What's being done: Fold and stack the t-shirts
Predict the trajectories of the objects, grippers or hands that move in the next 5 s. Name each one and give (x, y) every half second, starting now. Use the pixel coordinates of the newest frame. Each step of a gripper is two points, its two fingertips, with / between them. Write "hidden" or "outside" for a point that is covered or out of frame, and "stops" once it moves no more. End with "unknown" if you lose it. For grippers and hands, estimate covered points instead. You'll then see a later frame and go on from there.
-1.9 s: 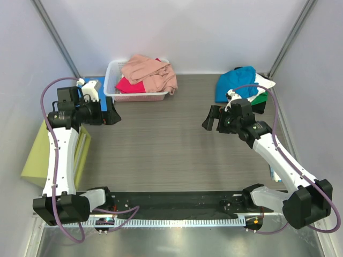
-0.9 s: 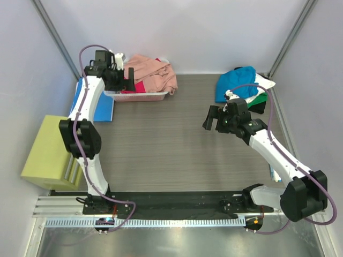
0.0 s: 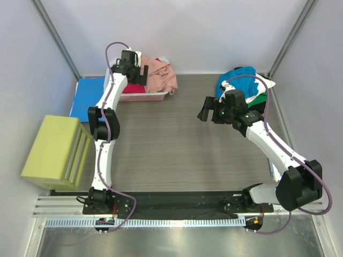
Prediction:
salmon pink printed t-shirt: (151, 74) (151, 74) (152, 75) (153, 83) (154, 122) (154, 144) (163, 132) (160, 162) (156, 164) (154, 163) (153, 163)
robot's left gripper: (128, 81)/(144, 83) (128, 73)/(144, 75) (137, 78)/(138, 78) (135, 75)/(135, 75) (144, 82)/(145, 82) (145, 104)/(145, 104) (156, 108)/(156, 108) (136, 138)/(137, 138) (128, 131)/(128, 131) (130, 134)/(130, 134) (129, 135)/(129, 135)
robot's right gripper: (198, 116)/(215, 118) (198, 119)/(212, 120) (198, 120)/(211, 121) (197, 121)/(210, 122) (200, 117)/(212, 118) (194, 126)/(205, 126) (196, 126)/(206, 126) (196, 126)/(206, 126) (182, 163)/(193, 159) (175, 198)/(187, 190) (171, 192)/(179, 187)

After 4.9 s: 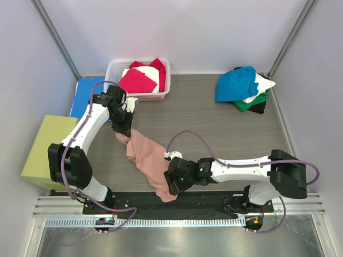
salmon pink printed t-shirt: (153, 163) (152, 162) (162, 153) (171, 144) (174, 157) (183, 165) (190, 163) (191, 159) (192, 156) stops
robot's left gripper: (129, 136)/(130, 136) (128, 135)/(128, 135) (129, 136)/(129, 136) (128, 138)/(128, 138) (114, 138)/(114, 138) (120, 153)/(124, 159) (126, 144)/(132, 151) (118, 165)/(123, 174) (129, 172)/(132, 184) (133, 178)/(135, 190) (131, 180)/(132, 183)
robot's right gripper: (170, 192)/(180, 186) (177, 181)/(177, 181) (202, 134)/(202, 134) (214, 124)/(214, 124) (235, 133)/(235, 133) (222, 133)/(222, 133) (213, 121)/(213, 121) (226, 110)/(226, 110) stops

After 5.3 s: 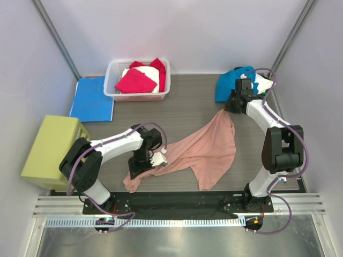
salmon pink printed t-shirt: (193, 154) (178, 128) (178, 146) (184, 177) (180, 158) (181, 150) stops
robot's left gripper: (133, 178)/(133, 178) (117, 127)/(117, 127) (101, 128)/(101, 128) (111, 149)/(112, 149) (120, 129)/(121, 130) (109, 125)/(122, 137) (109, 156)/(119, 169) (111, 147)/(123, 160) stops
robot's right gripper: (226, 109)/(226, 109) (228, 99)/(228, 99) (250, 123)/(250, 123) (236, 124)/(236, 124) (228, 116)/(228, 116) (224, 106)/(238, 115) (226, 128)/(236, 134) (222, 138)/(231, 144) (222, 138)/(231, 143) (225, 140)/(232, 144) (225, 141)/(227, 142)

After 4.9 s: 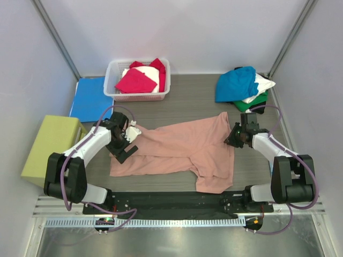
salmon pink printed t-shirt: (181, 150) (181, 150) (181, 150) (181, 150) (180, 150) (180, 150) (180, 149) (180, 149) (180, 149) (175, 144) (180, 150)
robot's left gripper: (111, 149)/(123, 162) (111, 153)/(122, 166) (114, 150)/(124, 160) (115, 151)/(122, 158) (117, 154)/(117, 155) (116, 151)/(116, 151) (115, 139)/(115, 140) (114, 143)/(114, 143) (112, 141)/(113, 141) (91, 104)/(92, 104) (46, 111)/(46, 111)
robot's right gripper: (225, 141)/(227, 142) (226, 141)/(226, 141) (225, 141)/(225, 141) (225, 141)/(225, 141) (225, 141)/(225, 141) (225, 138)/(225, 138) (226, 125)/(226, 125) (226, 126)/(226, 126) (227, 127)/(227, 127) (241, 109)/(241, 109) (299, 130)/(299, 130)

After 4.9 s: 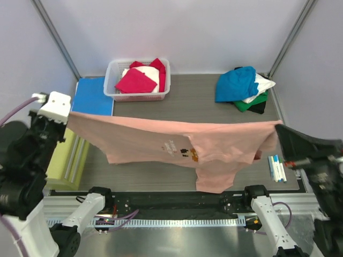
salmon pink printed t-shirt: (181, 147) (176, 160) (174, 153) (174, 144) (173, 142) (174, 148) (174, 154) (174, 156) (174, 155) (174, 154) (176, 150)
robot's left gripper: (59, 109)/(60, 109) (71, 111)/(71, 111) (106, 110)/(107, 110) (107, 102)/(107, 102) (106, 92)/(106, 92) (106, 115)/(106, 115) (103, 123)/(103, 123) (104, 140)/(110, 146) (106, 126)/(115, 132) (116, 131)/(123, 135) (118, 123)/(124, 127)
robot's right gripper: (279, 120)/(279, 120) (264, 108)/(264, 108) (235, 106)/(235, 106) (232, 99)/(232, 99) (231, 96)/(231, 96) (233, 104)/(233, 104) (230, 135)/(230, 135) (225, 141)/(237, 151) (219, 121)/(232, 133) (212, 127)/(223, 137) (211, 111)/(220, 121)

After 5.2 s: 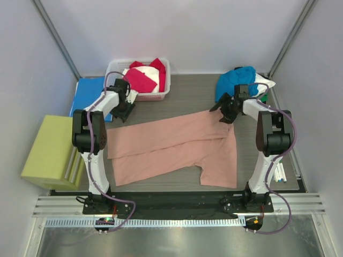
robot's left gripper: (118, 118)/(124, 121) (116, 125)/(120, 127) (119, 148)/(122, 150) (118, 138)/(121, 139) (114, 131)/(123, 136) (105, 162)/(114, 170) (107, 161)/(116, 168) (110, 156)/(120, 162) (111, 157)/(120, 163) (110, 158)/(119, 165) (109, 155)/(118, 161)
robot's right gripper: (211, 111)/(220, 120) (214, 111)/(223, 120) (214, 111)/(224, 121) (217, 114)/(226, 123) (217, 112)/(229, 123) (225, 126)/(238, 138) (219, 161)/(232, 171) (215, 172)/(230, 180) (212, 173)/(230, 178) (197, 147)/(219, 147) (190, 130)/(209, 127)

